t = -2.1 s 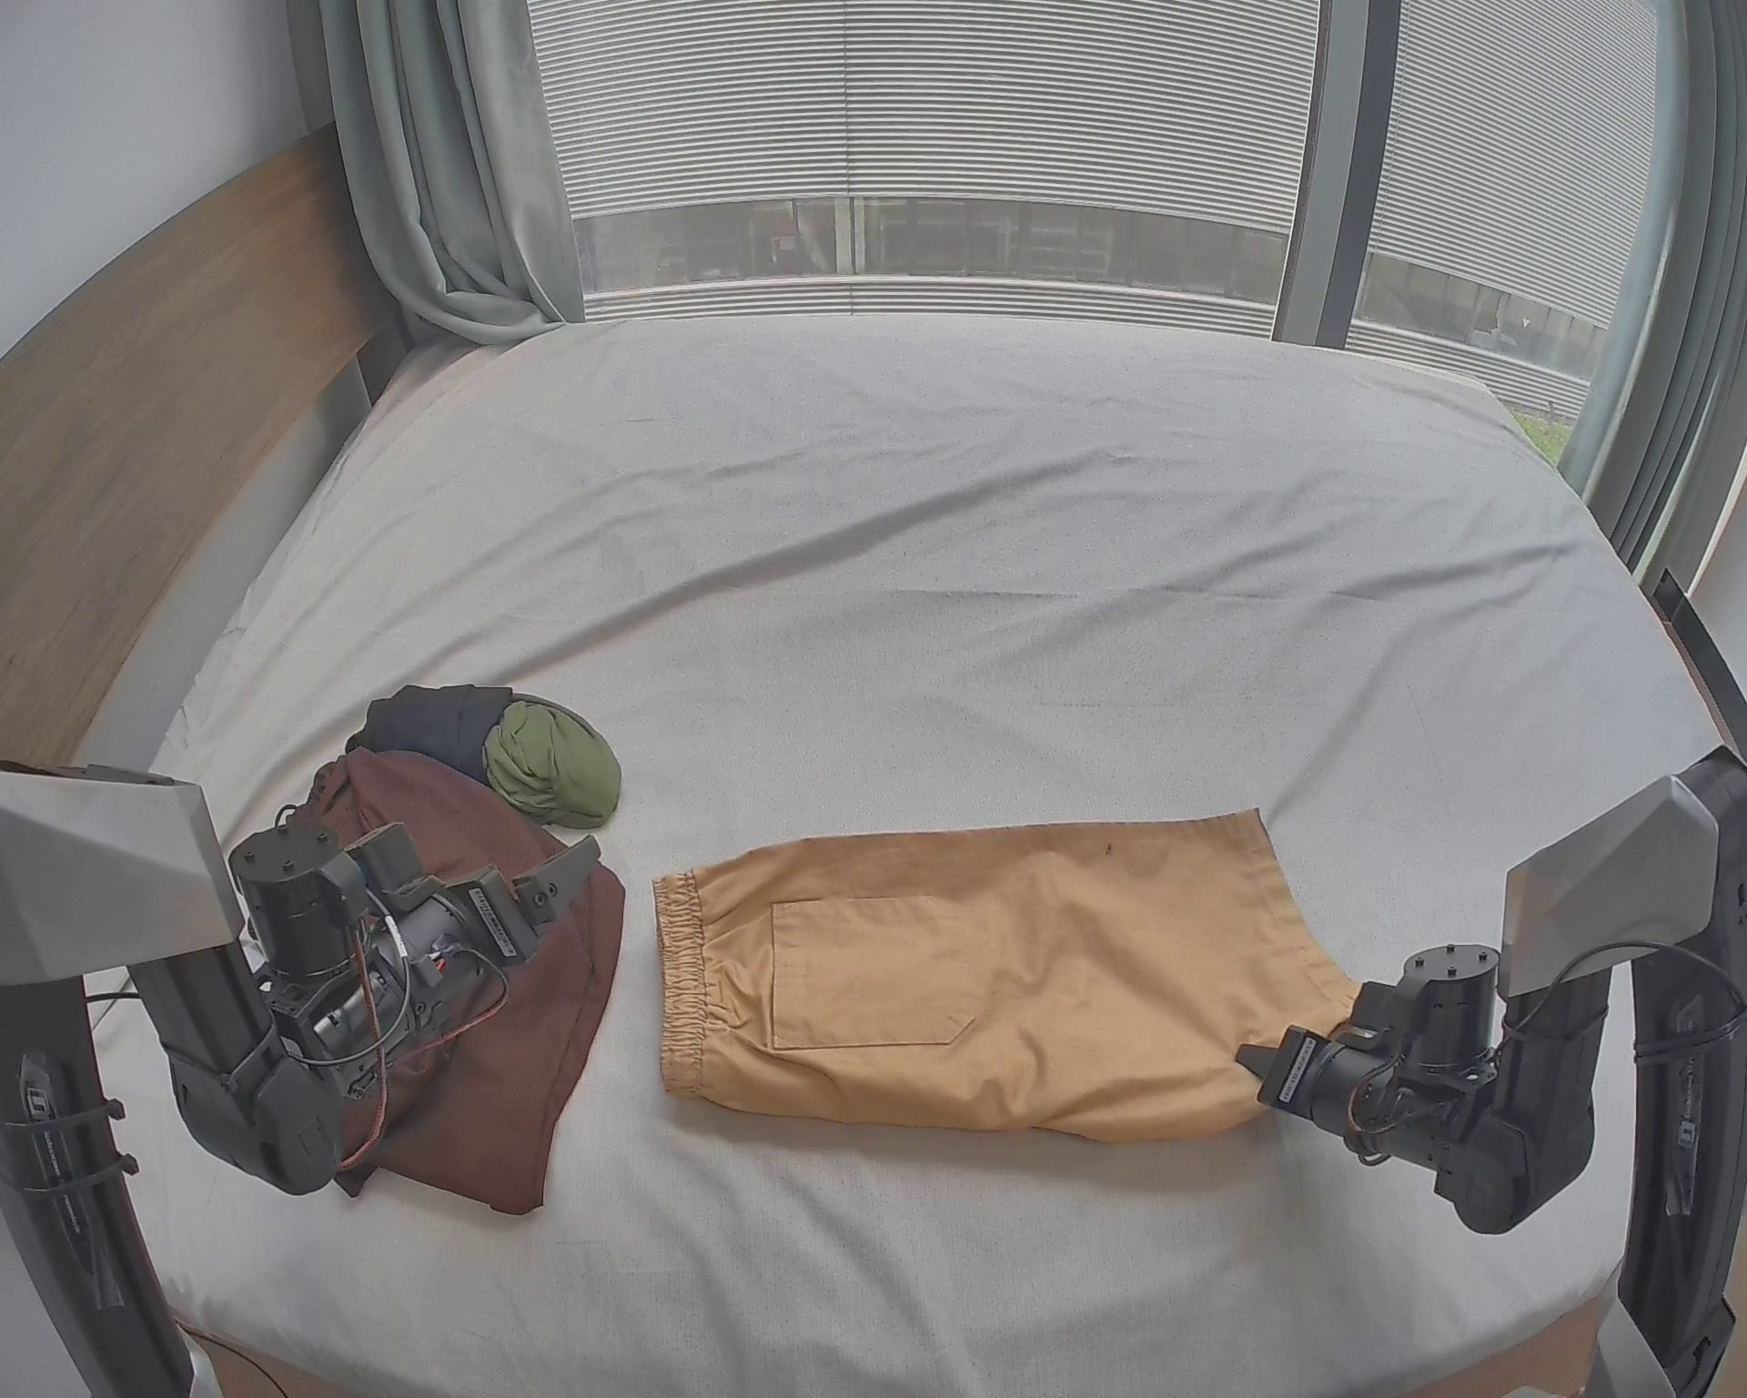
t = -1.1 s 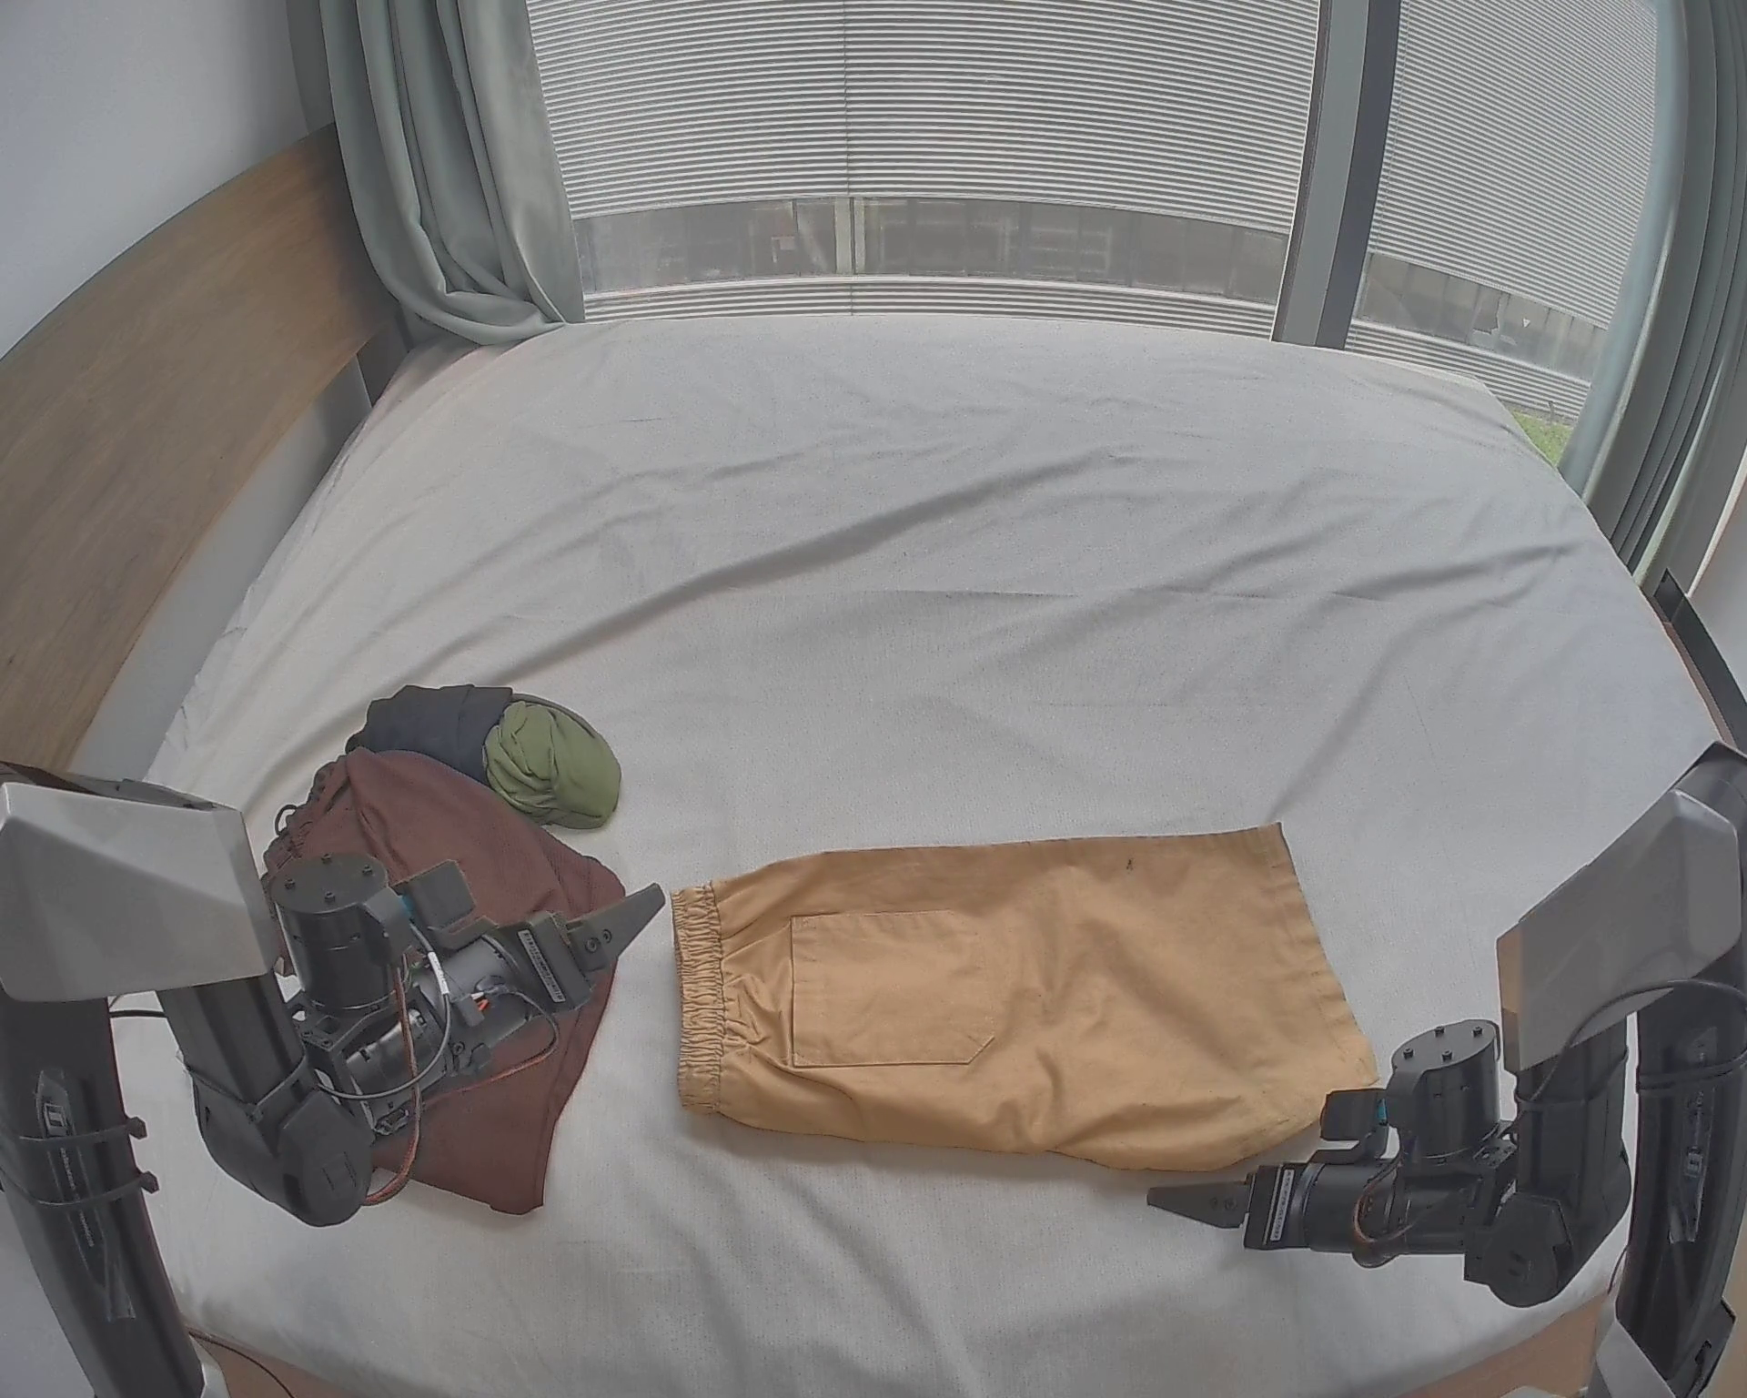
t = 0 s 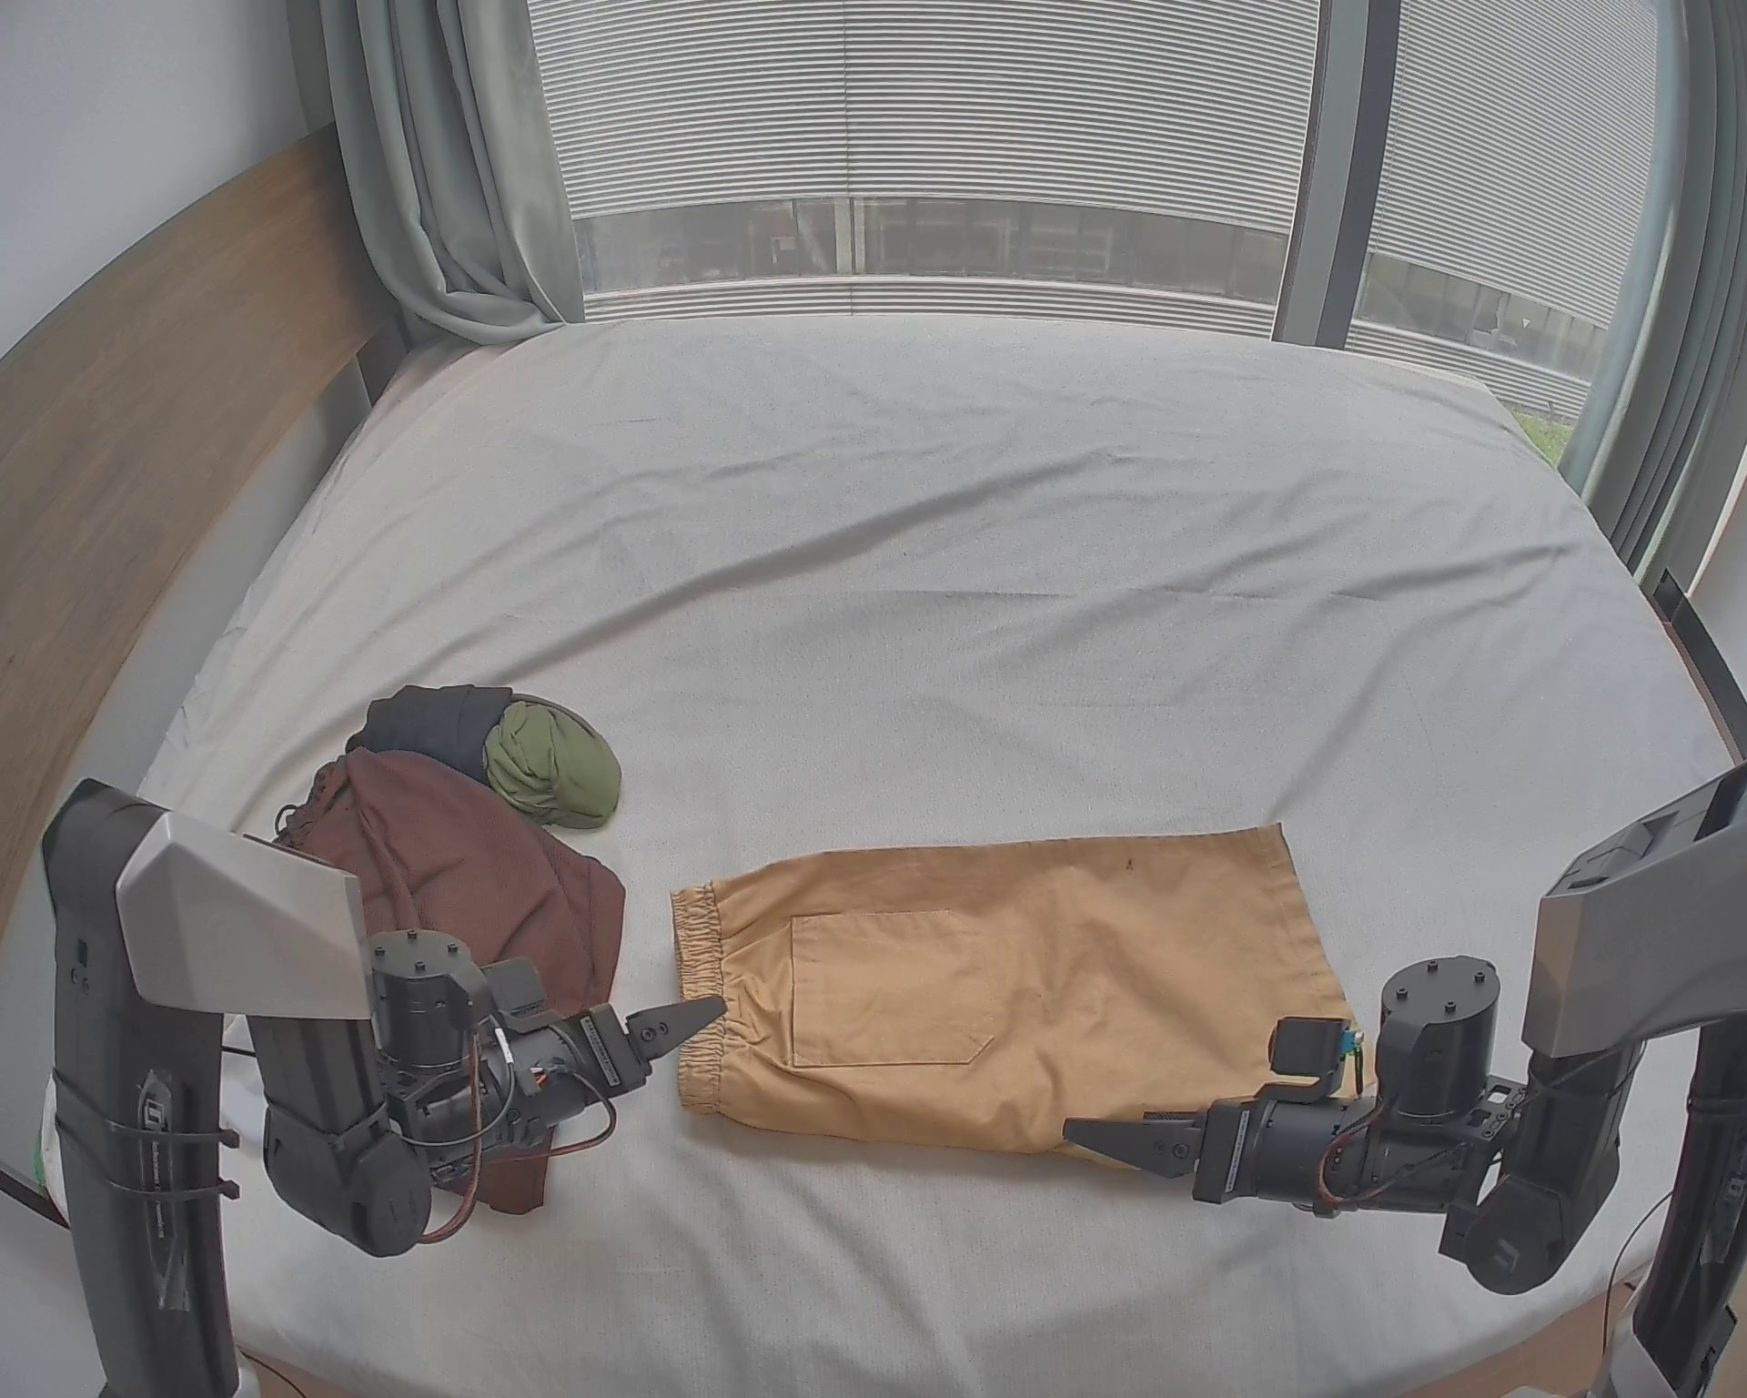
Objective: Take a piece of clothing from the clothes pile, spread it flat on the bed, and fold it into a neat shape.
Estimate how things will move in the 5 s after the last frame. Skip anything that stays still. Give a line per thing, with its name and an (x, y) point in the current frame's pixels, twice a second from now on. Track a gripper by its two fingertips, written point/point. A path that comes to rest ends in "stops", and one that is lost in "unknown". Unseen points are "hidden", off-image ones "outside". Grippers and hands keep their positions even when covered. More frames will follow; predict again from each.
tan shorts: (1013, 1002) (1013, 1002) (1013, 1002) (1013, 1002) (988, 1012) (936, 1025) (895, 1027) (868, 1029) (917, 1027) (950, 1022) (976, 1020)
robot's left gripper: (638, 1033)/(717, 1002) (680, 1018)/(758, 989) (701, 1003)/(776, 974) (732, 996)/(774, 977) (725, 1021)/(734, 1016) (659, 1005)/(667, 1000) (586, 991)/(594, 985) (571, 987)/(578, 981) (703, 959)/(712, 955) (795, 939)/(803, 935) (843, 939)/(853, 935)
robot's right gripper: (1071, 1121)/(1149, 1113) (1074, 1104)/(1150, 1098) (1070, 1106)/(1147, 1099) (1068, 1107)/(1145, 1100) (1067, 1108)/(1145, 1102) (1067, 1112)/(1144, 1108) (1067, 1113)/(1146, 1109) (1063, 1117)/(1141, 1112) (1067, 1113)/(1145, 1109) (1072, 1098)/(1149, 1097) (1083, 1073)/(1158, 1076)

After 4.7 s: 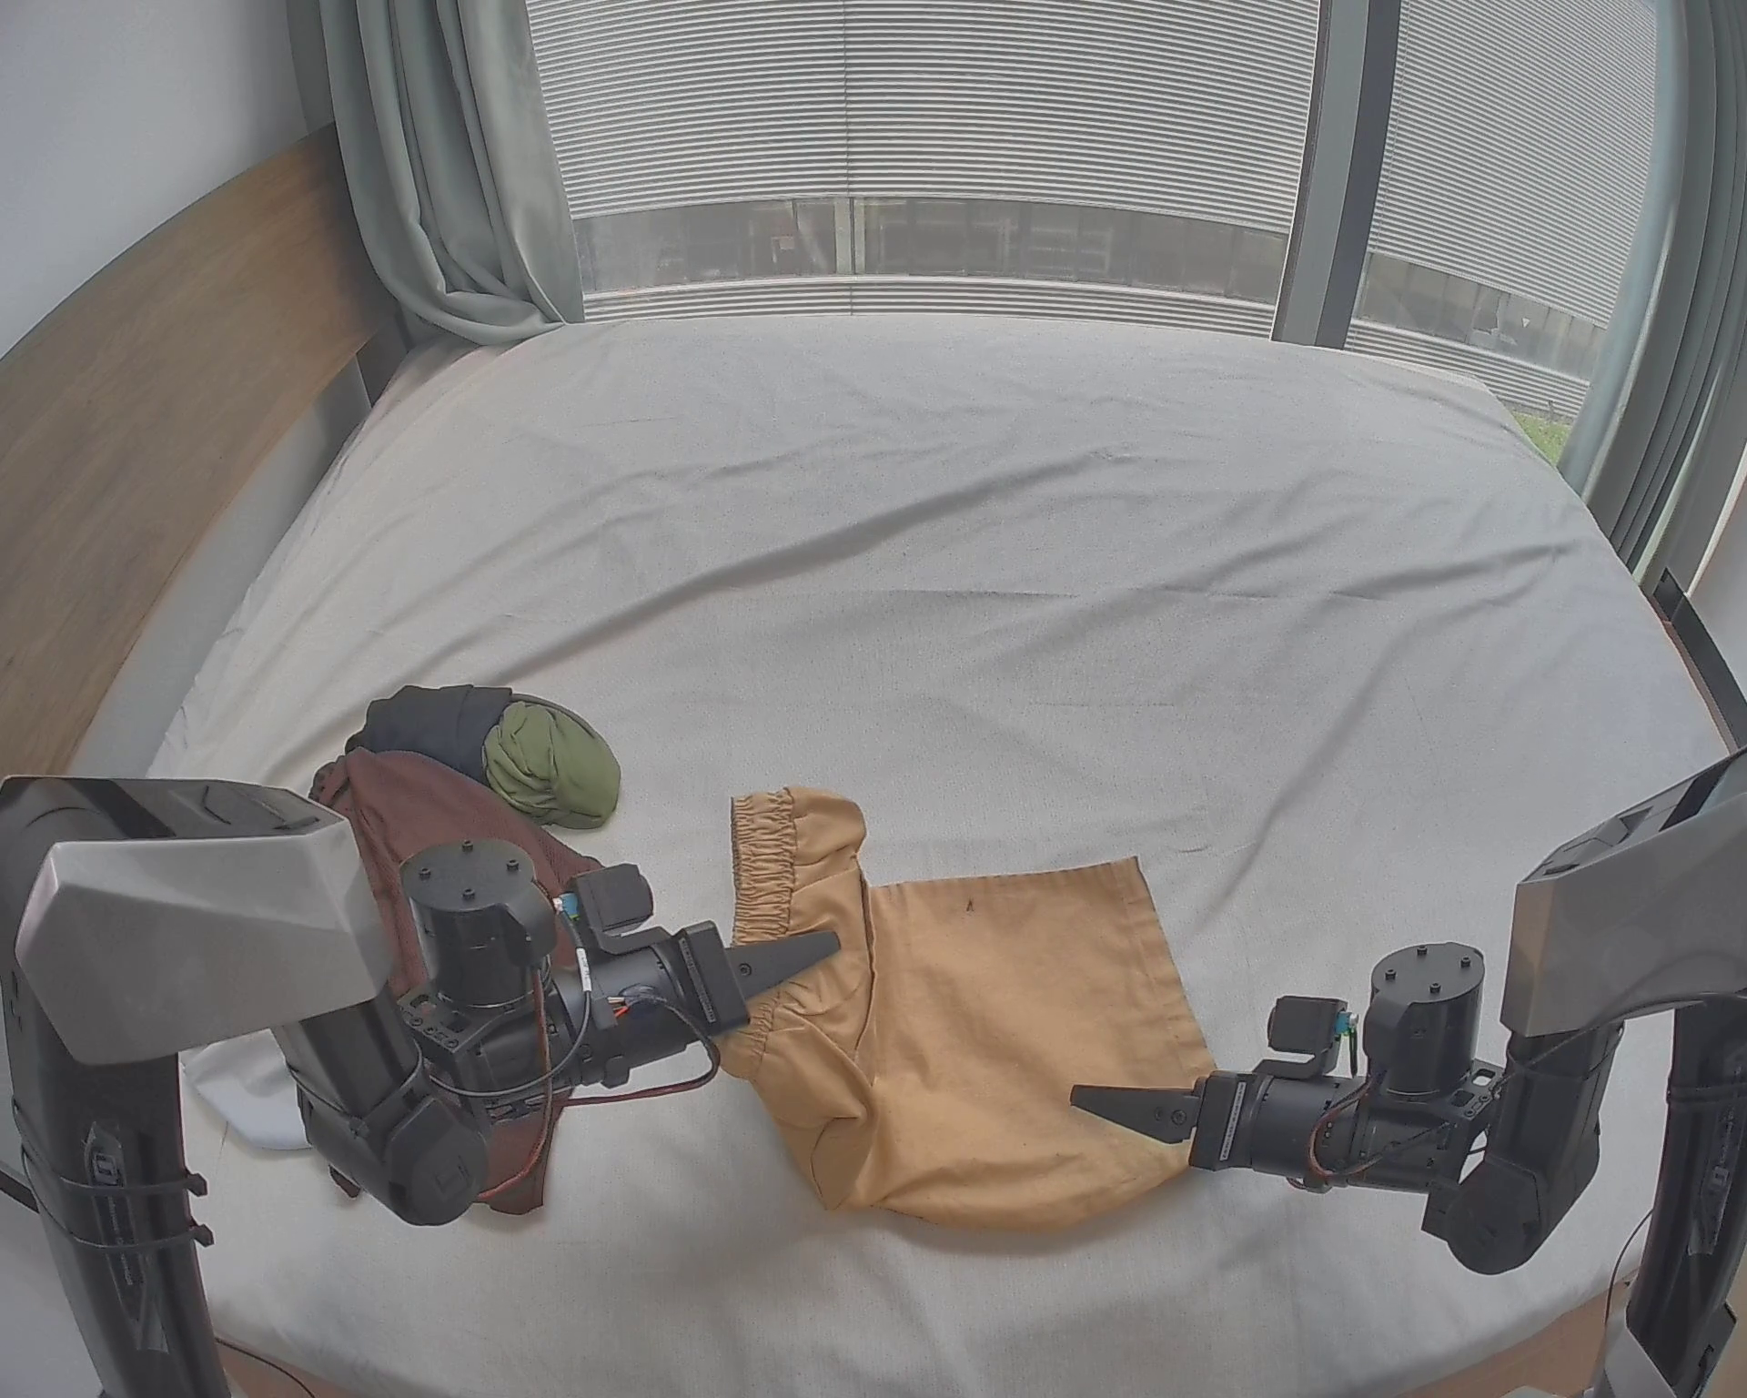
tan shorts: (961, 1021) (985, 1018) (1001, 1026) (1017, 1033) (1029, 1041) stops
robot's left gripper: (820, 941)/(829, 937) (870, 935)/(880, 931) (956, 936)/(967, 932) (1020, 964)/(1032, 960) (1054, 975)/(1066, 971) (1025, 966)/(1121, 930) (931, 994)/(1028, 968) (742, 967)/(835, 962) (586, 950)/(677, 981) (552, 993)/(647, 1050) (557, 1003)/(651, 1060)
robot's right gripper: (1078, 1088)/(1154, 1089) (1093, 1050)/(1167, 1057) (1122, 1008)/(1193, 1022) (1129, 995)/(1199, 1010) (1135, 982)/(1204, 1000) (1133, 984)/(1202, 1002) (1126, 1003)/(1196, 1018) (1100, 1039)/(1176, 1048) (1094, 1052)/(1171, 1059) (1104, 1087)/(1184, 1092) (1144, 1096)/(1224, 1099)

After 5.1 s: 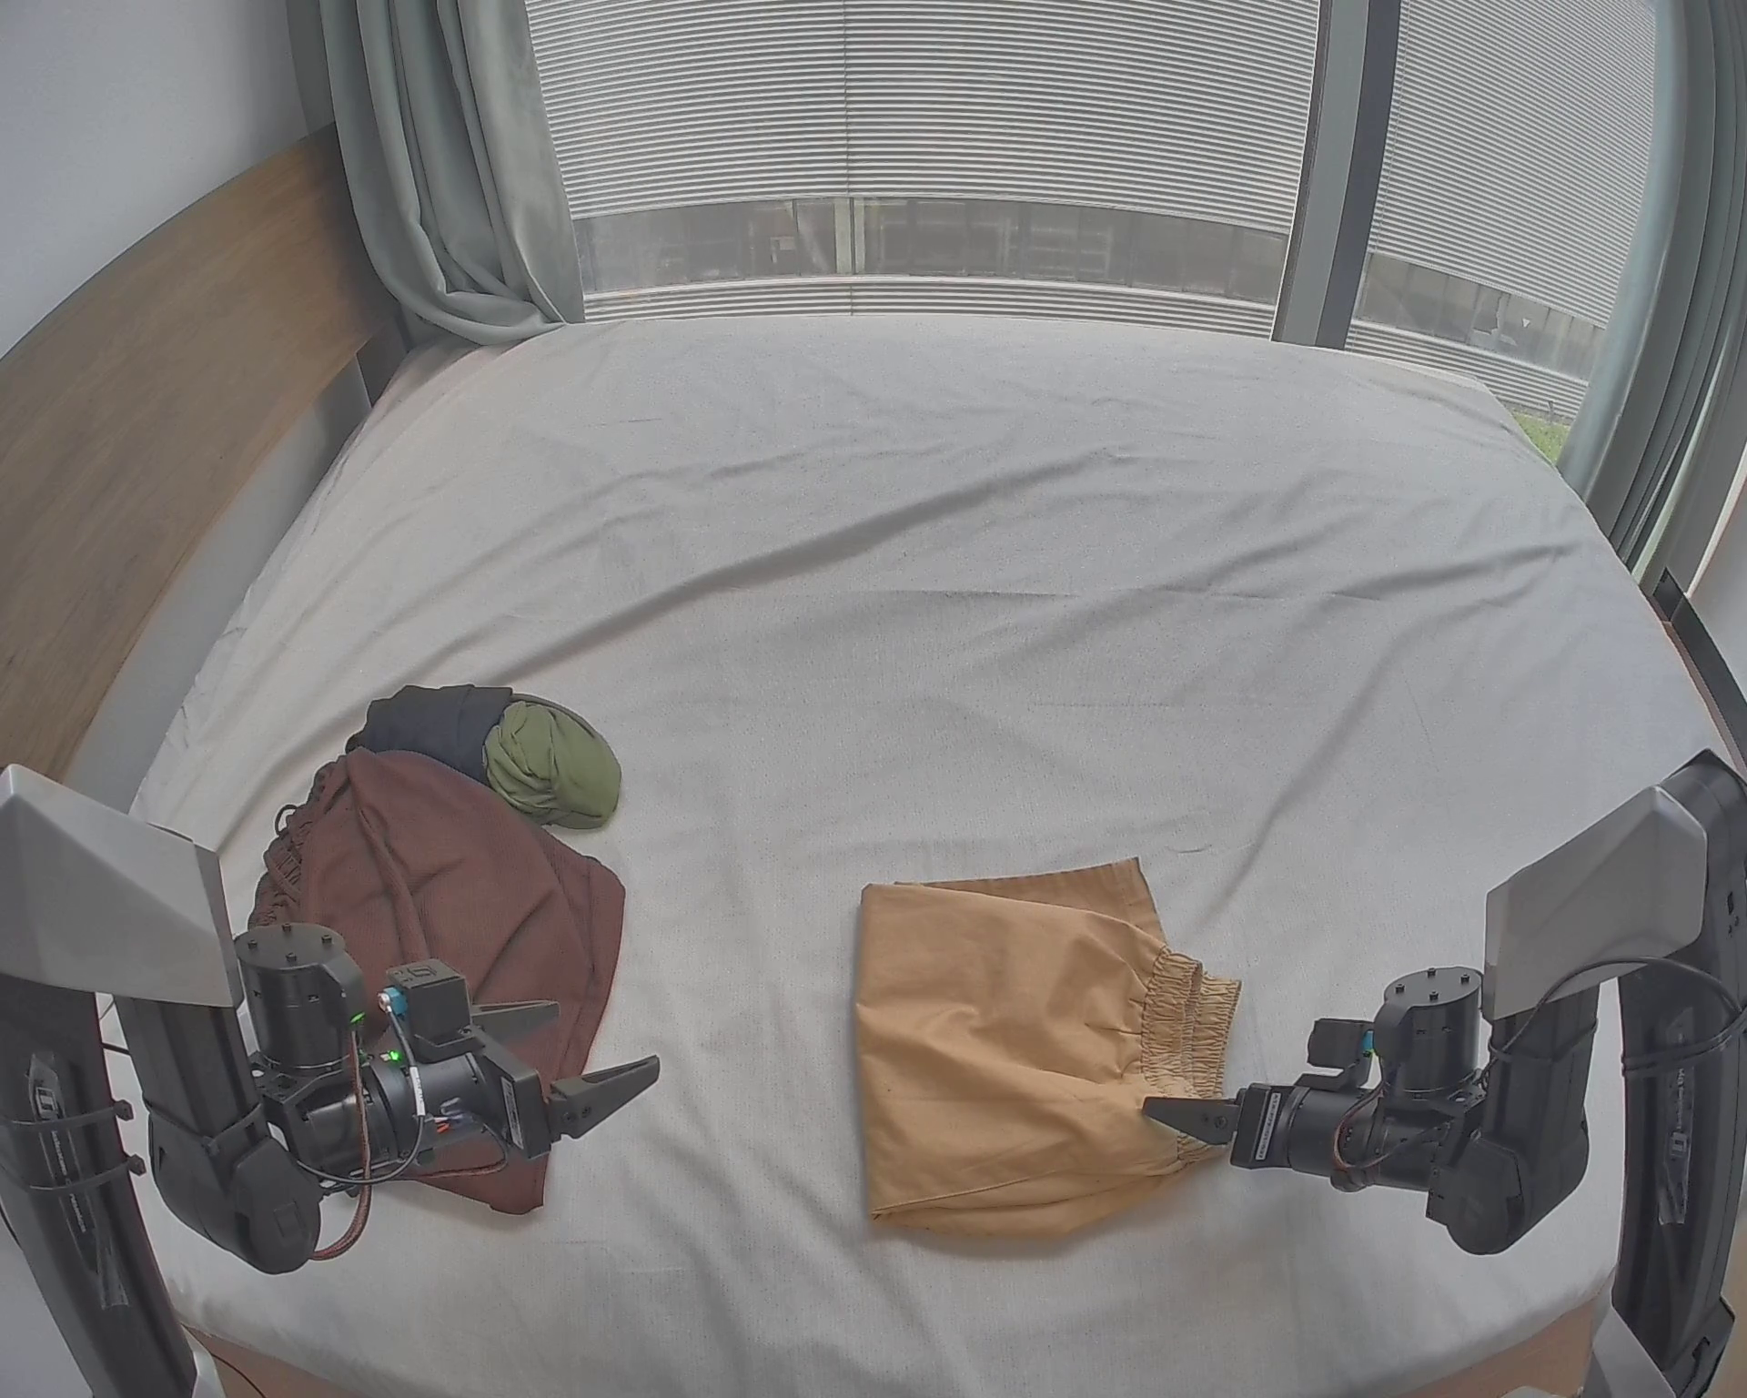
tan shorts: (1032, 1051) (1032, 1051) (1032, 1051) (1031, 1051) (1026, 1051) (1007, 1040) (974, 1027) (951, 948) (927, 870) (909, 803) (895, 744)
robot's right gripper: (1150, 1099)/(1231, 1101) (1139, 1125)/(1221, 1126) (1087, 1107)/(1167, 1119) (1099, 1103)/(1151, 1112) (1104, 1113)/(1122, 1116) (1068, 1063)/(1086, 1064) (1032, 1003)/(1047, 1002) (999, 904)/(1014, 906) (975, 796)/(991, 802) (958, 696)/(974, 704) (950, 645)/(966, 655)

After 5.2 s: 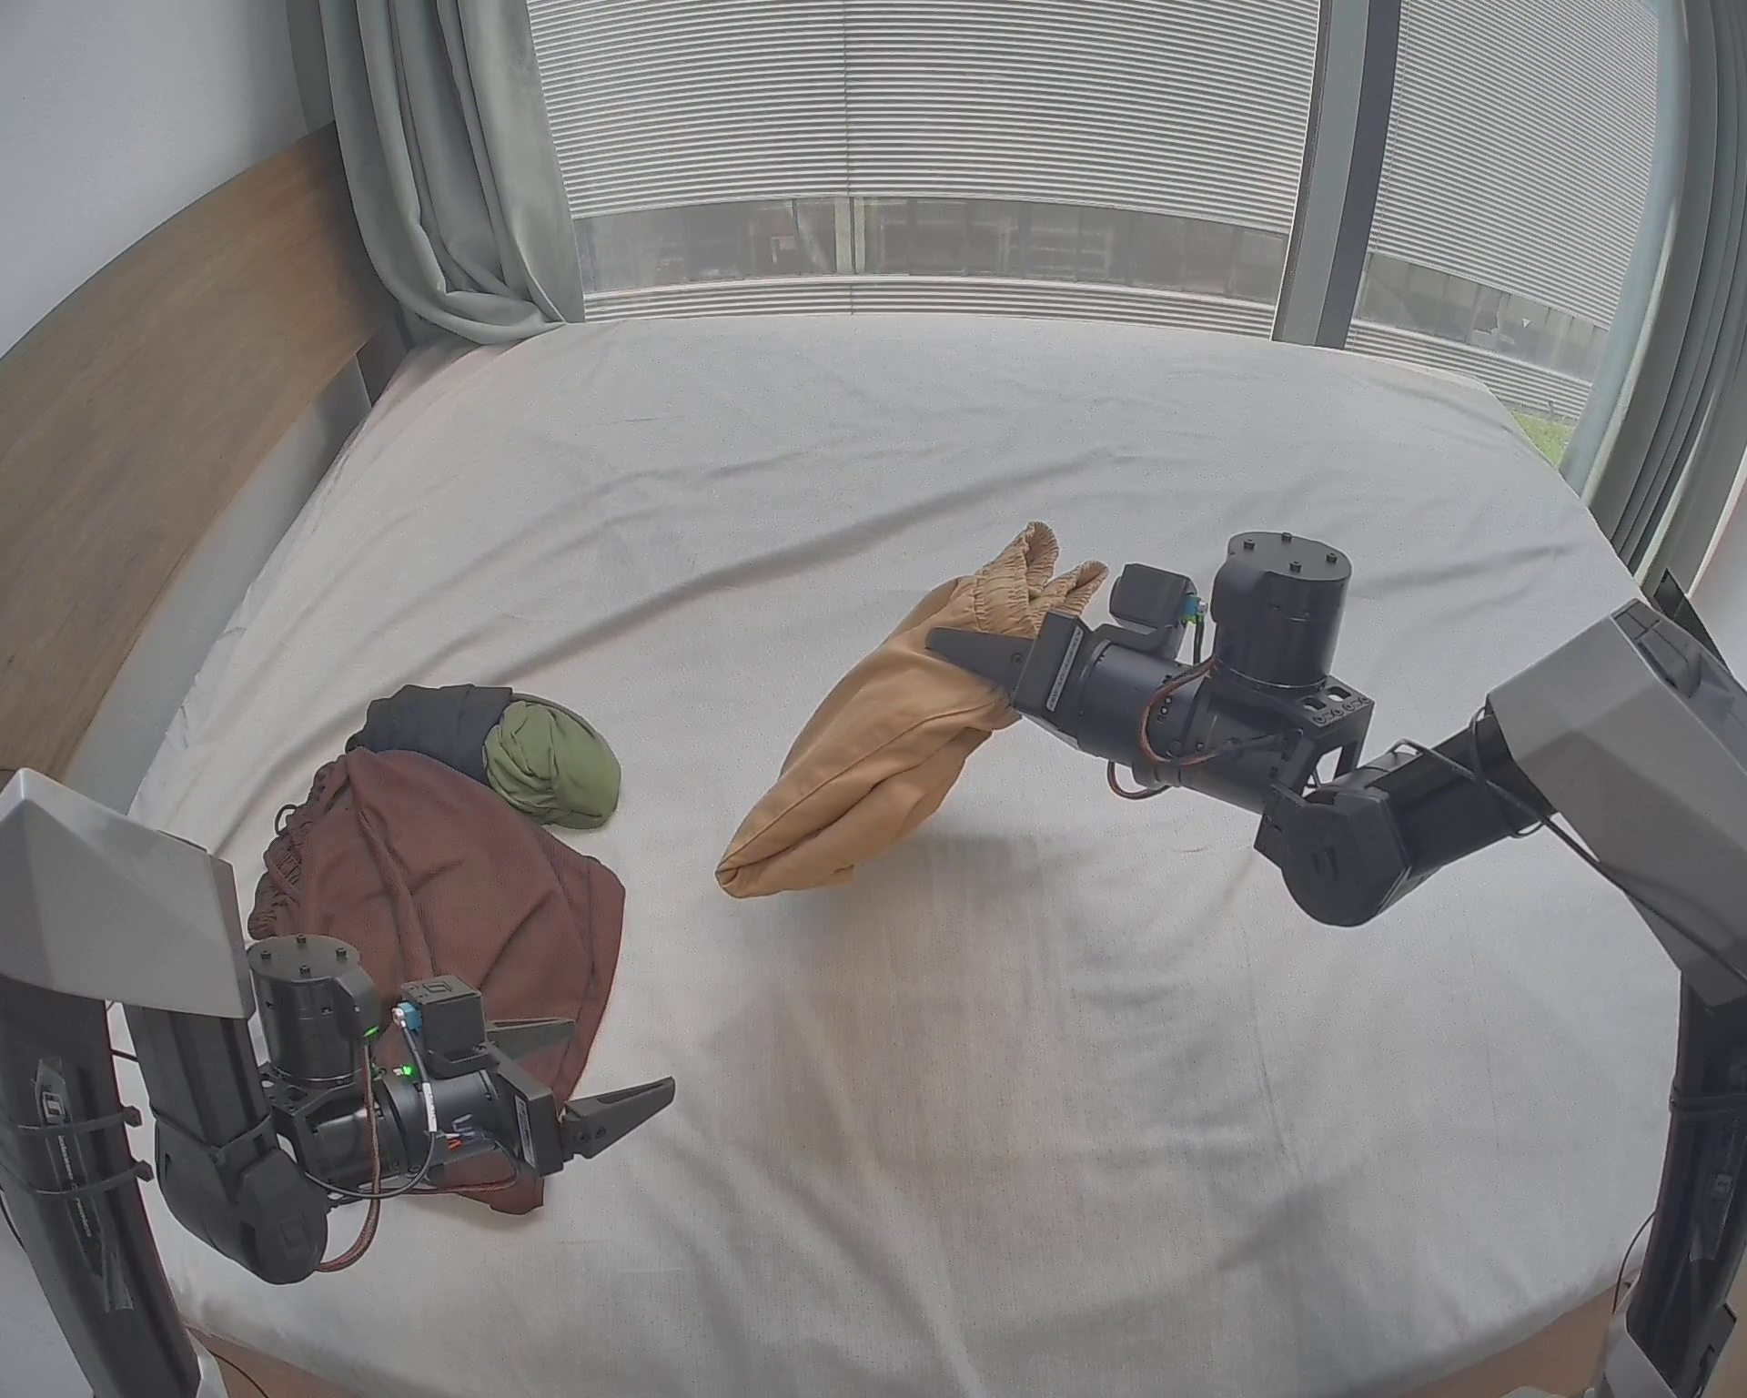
tan shorts: (890, 721) (880, 702) (871, 683) (883, 763) (897, 815) (914, 824) (931, 833) stops
robot's left gripper: (573, 1023)/(668, 1084) (572, 1023)/(666, 1083) (573, 1024)/(667, 1084) (570, 1027)/(665, 1086) (569, 1028)/(663, 1087) (571, 1029)/(665, 1088) (570, 1027)/(664, 1086) (571, 1026)/(666, 1084) (570, 1024)/(665, 1083) (571, 1024)/(665, 1082) (572, 981)/(665, 1045)
robot's right gripper: (936, 633)/(952, 644) (924, 644)/(940, 654) (916, 595)/(932, 606) (900, 683)/(917, 689) (980, 811)/(996, 815) (1007, 843)/(1022, 848) (1029, 809)/(1101, 830) (1037, 733)/(1111, 756) (975, 777)/(1053, 795) (979, 830)/(1056, 844) (982, 787)/(1067, 803)

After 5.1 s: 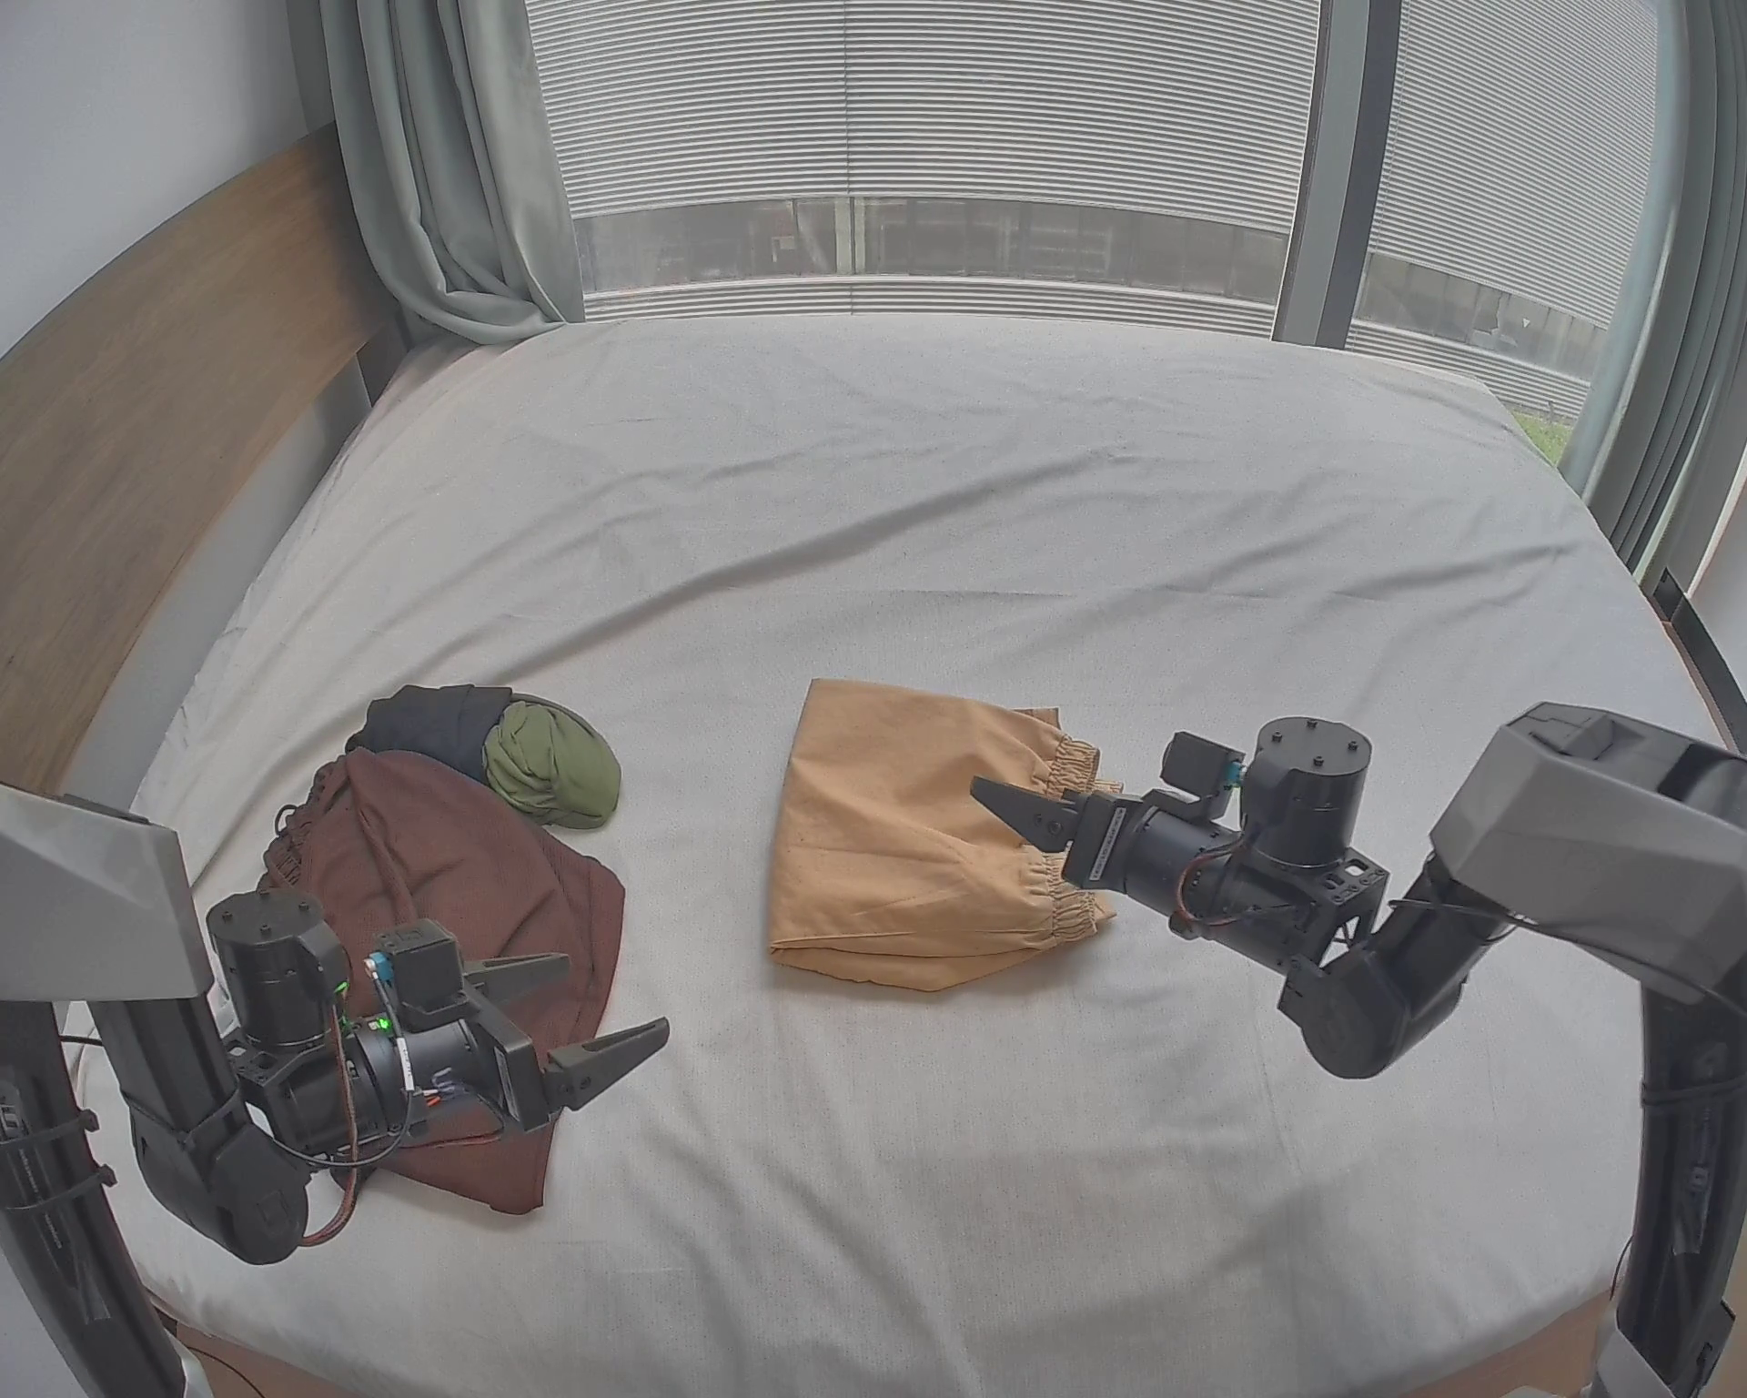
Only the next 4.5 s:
robot's left gripper: (568, 960)/(662, 1027) (547, 949)/(641, 1041) (531, 967)/(626, 1091) (475, 909)/(574, 1043) (434, 1009)/(527, 1157) (362, 1186)/(452, 1367) (269, 1275)/outside (159, 1192)/(287, 1334) (84, 1160)/(208, 1248) (79, 1169)/(204, 1242)
robot's right gripper: (982, 778)/(1070, 791) (1082, 900)/(1183, 862) (1281, 1010)/(1367, 942) (1455, 984)/(1522, 910) (1582, 1043)/(1634, 955) (1637, 1159)/(1693, 1063) (1638, 1189)/(1709, 1102) (1664, 1148)/outside stops

